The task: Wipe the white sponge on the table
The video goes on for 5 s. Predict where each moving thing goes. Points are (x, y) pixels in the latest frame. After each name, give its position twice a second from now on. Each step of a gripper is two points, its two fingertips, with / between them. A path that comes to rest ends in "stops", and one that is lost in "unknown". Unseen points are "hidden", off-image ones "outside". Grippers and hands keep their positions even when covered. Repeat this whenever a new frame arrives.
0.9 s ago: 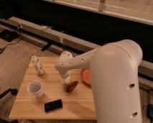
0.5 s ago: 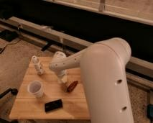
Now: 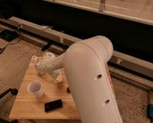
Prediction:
white sponge: (58, 81) (57, 81) hidden hidden hidden hidden (64, 83) (67, 83) (68, 82) (65, 81) (63, 80)
robot's right gripper: (57, 78)/(56, 78) (56, 79)/(55, 78) (56, 80)/(56, 79) (58, 80)/(57, 79) (60, 80)/(59, 80) (62, 80)/(61, 80) (64, 81)/(64, 80) (67, 81)/(67, 80) (69, 81)/(68, 79) (69, 83)/(63, 73) (64, 83)/(56, 71)

